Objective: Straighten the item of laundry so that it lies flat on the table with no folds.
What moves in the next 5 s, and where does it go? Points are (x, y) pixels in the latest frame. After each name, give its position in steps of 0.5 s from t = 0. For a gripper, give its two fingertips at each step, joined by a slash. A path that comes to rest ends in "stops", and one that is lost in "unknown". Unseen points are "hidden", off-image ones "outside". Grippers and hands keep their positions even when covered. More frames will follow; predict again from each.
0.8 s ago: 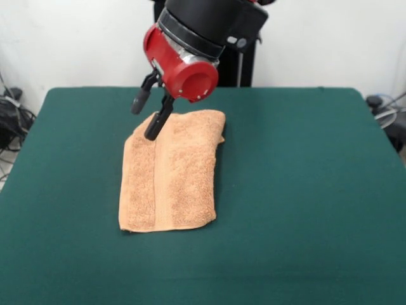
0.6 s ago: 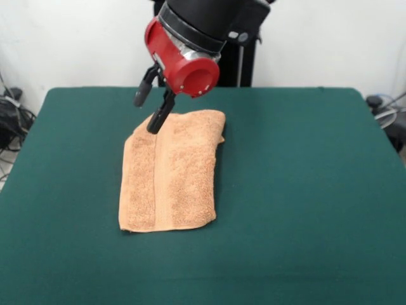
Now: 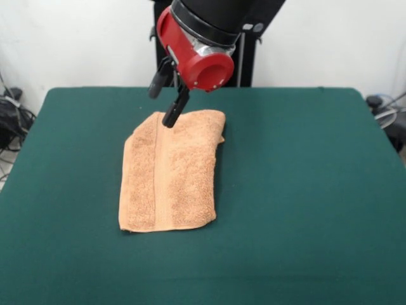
gripper: (163, 119)/(151, 98) (157, 134)/(145, 112) (132, 156)/(122, 134) (127, 173)/(117, 151) (130, 177)/(121, 155) (134, 188)/(124, 166) (138, 210)/(127, 188) (138, 223)/(127, 201) (139, 227)/(128, 204) (141, 231)/(130, 208) (145, 240)/(134, 217)

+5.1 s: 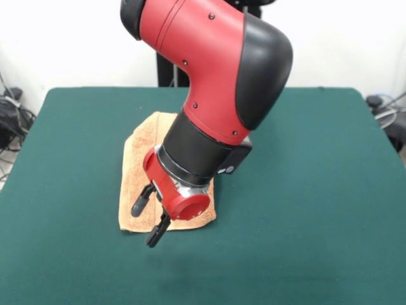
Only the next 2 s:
gripper: (145, 240)/(134, 218) (146, 244)/(135, 221) (147, 246)/(135, 224) (140, 248)/(128, 225) (125, 255)/(112, 232)

